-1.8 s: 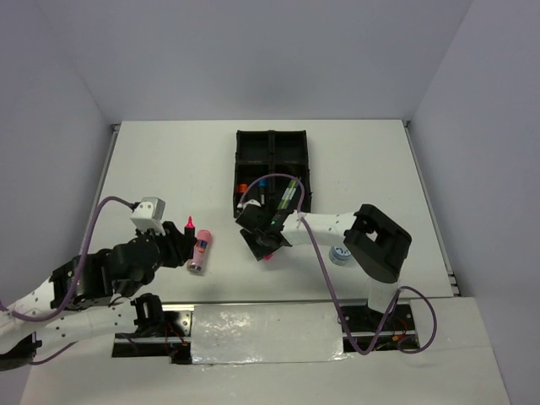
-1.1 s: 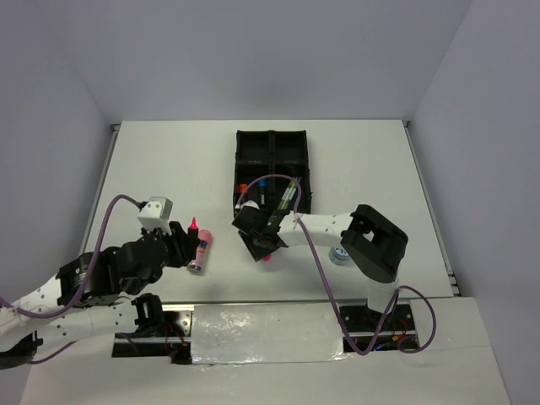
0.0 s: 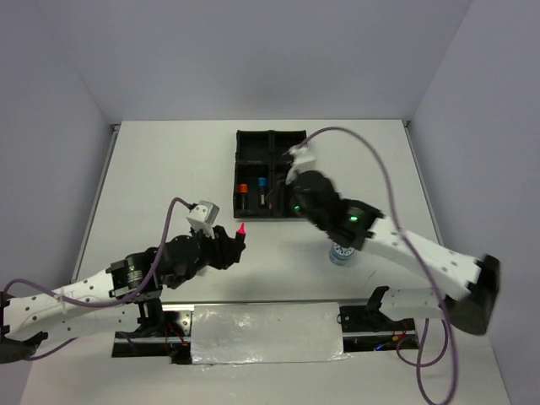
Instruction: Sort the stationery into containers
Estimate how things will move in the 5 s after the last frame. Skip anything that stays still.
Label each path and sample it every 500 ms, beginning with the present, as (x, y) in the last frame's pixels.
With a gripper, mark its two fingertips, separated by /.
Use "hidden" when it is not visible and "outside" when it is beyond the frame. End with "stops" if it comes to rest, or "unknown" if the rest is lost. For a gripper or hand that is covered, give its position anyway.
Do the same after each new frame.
black highlighter with pink tip: (239, 242) (287, 245) (289, 251) (287, 253) (286, 254) (285, 250) (285, 244) (280, 228) (274, 215) (272, 210) (272, 209)
pink highlighter cap: (271, 203) (296, 192) (299, 217) (297, 227) (294, 232) (292, 232) (290, 229) (284, 211) (280, 198) (277, 194) (277, 193)
robot's left gripper: (237, 240)/(245, 243) (288, 237)/(291, 246) (291, 244)/(291, 254) (290, 247)/(290, 258) (288, 247)/(287, 259) (287, 245)/(288, 256) (285, 237)/(287, 248) (281, 223)/(285, 232) (271, 207)/(279, 215) (268, 204)/(276, 212) (258, 193)/(284, 218)
robot's right gripper: (269, 195)/(277, 193) (293, 183)/(297, 177) (293, 214)/(294, 204) (291, 228)/(290, 216) (291, 231)/(290, 220) (291, 233)/(289, 222) (290, 242)/(285, 217) (289, 227)/(294, 199) (265, 205)/(283, 191) (265, 200)/(269, 197) (263, 198)/(267, 195)

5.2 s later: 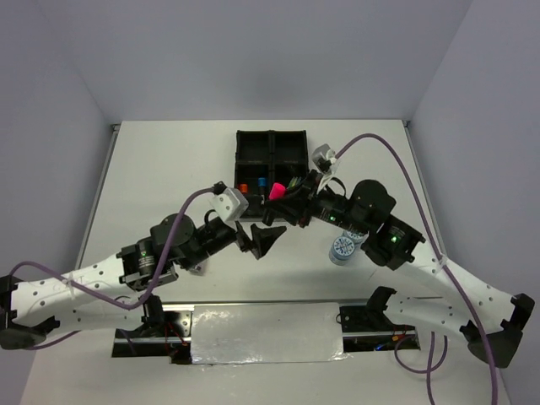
black highlighter with pink tip: (272, 209) (278, 233) (281, 245) (272, 233) (261, 228) (266, 234) (271, 240) (274, 242) (276, 243) (269, 235) (257, 217)
pink highlighter cap: (277, 192) (284, 216) (287, 229) (276, 219) (265, 213) (271, 221) (277, 227) (281, 229) (284, 230) (275, 221) (259, 203)
robot's left gripper: (263, 199)/(286, 227) (277, 230)/(283, 268) (288, 238)/(290, 260) (292, 243)/(293, 249) (278, 233)/(279, 240) (282, 243)/(282, 249) (286, 248)/(287, 254) (289, 247)/(290, 253) (290, 250)/(290, 256) (282, 251)/(283, 256) (271, 257)/(271, 262)
robot's right gripper: (265, 202)/(268, 198) (279, 242)/(276, 234) (277, 243)/(275, 235) (272, 233)/(270, 226) (271, 246)/(265, 221) (283, 246)/(279, 206) (286, 226)/(284, 199) (278, 218)/(277, 209) (276, 216)/(276, 216) (271, 217)/(271, 217) (252, 234)/(252, 234)

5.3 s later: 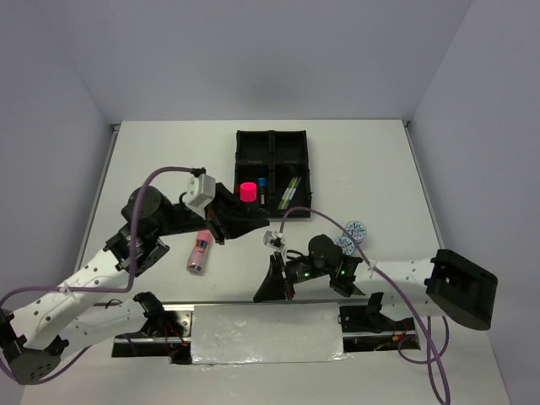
black highlighter with pink tip: (249, 207) (247, 209) (258, 227) (269, 239) (271, 240) (269, 239) (265, 236) (253, 238) (247, 241) (242, 229) (238, 226)
pink highlighter cap: (248, 192) (246, 194) (260, 214) (274, 227) (276, 227) (275, 226) (273, 225) (258, 226) (251, 229) (246, 217) (238, 213)
robot's left gripper: (269, 214)/(269, 221) (264, 213)/(265, 219) (279, 248)/(279, 254) (285, 254)/(285, 259) (286, 254)/(286, 259) (282, 253)/(282, 259) (270, 253)/(269, 257) (266, 256)/(265, 261) (262, 255)/(261, 260) (253, 248)/(252, 253) (254, 247)/(254, 252)
robot's right gripper: (253, 298)/(253, 298) (260, 278)/(258, 252) (263, 240)/(269, 206) (261, 237)/(268, 204) (263, 227)/(266, 213) (263, 228)/(263, 222) (258, 228)/(258, 222) (237, 230)/(237, 225) (236, 235)/(235, 229) (225, 226)/(225, 221) (219, 222)/(221, 217)

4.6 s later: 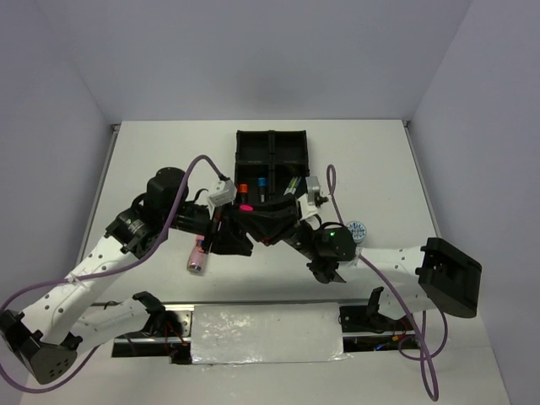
black highlighter with pink tip: (240, 225) (237, 227) (253, 229) (253, 217) (254, 205) (254, 197) stops
pink highlighter cap: (245, 213) (236, 213) (253, 218) hidden hidden hidden (253, 186) stops
pink tube: (199, 251) (199, 251) (199, 251) (199, 251) (199, 251) (199, 251) (199, 251) (199, 251) (206, 217) (231, 161) (247, 141)
robot's left gripper: (252, 243)/(252, 247) (259, 243)/(258, 248) (266, 242)/(268, 246) (263, 201)/(267, 202) (253, 193)/(259, 193) (253, 197)/(267, 196) (205, 187)/(234, 186) (183, 251)/(211, 248) (189, 257)/(205, 255) (225, 147)/(242, 144) (239, 144)/(254, 142)
robot's right gripper: (226, 218)/(227, 214) (219, 217)/(222, 212) (251, 206)/(271, 189) (305, 190)/(330, 184) (316, 203)/(340, 197) (313, 204)/(339, 198) (300, 210)/(329, 203) (298, 229)/(324, 219) (307, 231)/(331, 219) (309, 220)/(337, 211) (315, 218)/(345, 210)

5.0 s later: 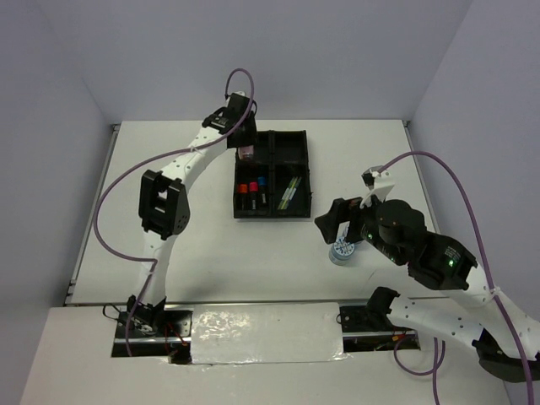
pink tube: (246, 142) (252, 142) (255, 146) stops
blue jar with patterned lid: (341, 251) (341, 251) (341, 251) (341, 251) (341, 251) (341, 251) (337, 252) (318, 223) (299, 168) (296, 142) (292, 151)
robot's left gripper: (239, 143)/(254, 141) (246, 139)/(260, 137) (248, 141)/(261, 139) (245, 131)/(268, 126) (204, 140)/(232, 132) (172, 216)/(202, 213) stops
robot's right gripper: (316, 218)/(345, 211) (314, 219)/(344, 211) (311, 217)/(341, 209) (310, 211)/(340, 205) (324, 229)/(353, 231) (332, 240)/(360, 248) (332, 244)/(354, 250) (316, 229)/(338, 233) (270, 131)/(292, 131) (286, 135)/(307, 134) (282, 147)/(300, 145)

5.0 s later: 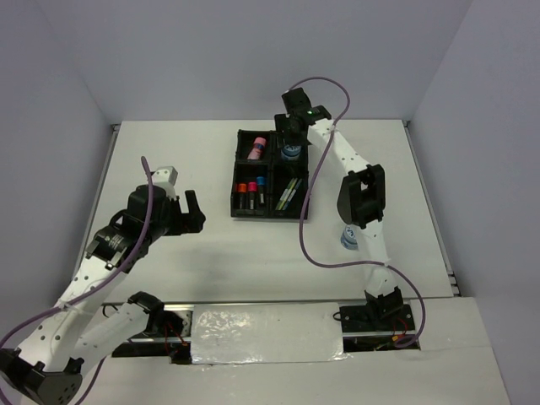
blue jar with patterned lid: (354, 235) (354, 235) (354, 235) (354, 235) (352, 235) (337, 205) (302, 130) (294, 130) (291, 137) (287, 139) hidden
robot's left gripper: (174, 217)/(203, 217) (175, 217)/(204, 216) (166, 215)/(196, 212) (166, 215)/(195, 212) (166, 215)/(196, 212) (167, 215)/(196, 212) (166, 215)/(195, 211) (169, 215)/(198, 213) (170, 215)/(199, 213) (169, 215)/(198, 212) (130, 217)/(159, 204)
robot's right gripper: (281, 147)/(300, 145) (278, 142)/(303, 139) (337, 184)/(369, 191) (345, 224)/(373, 234) (345, 226)/(365, 233) (333, 199)/(353, 206) (296, 119)/(315, 125) (286, 121)/(304, 124) (281, 133)/(299, 134) (279, 120)/(304, 121) (253, 148)/(284, 138)

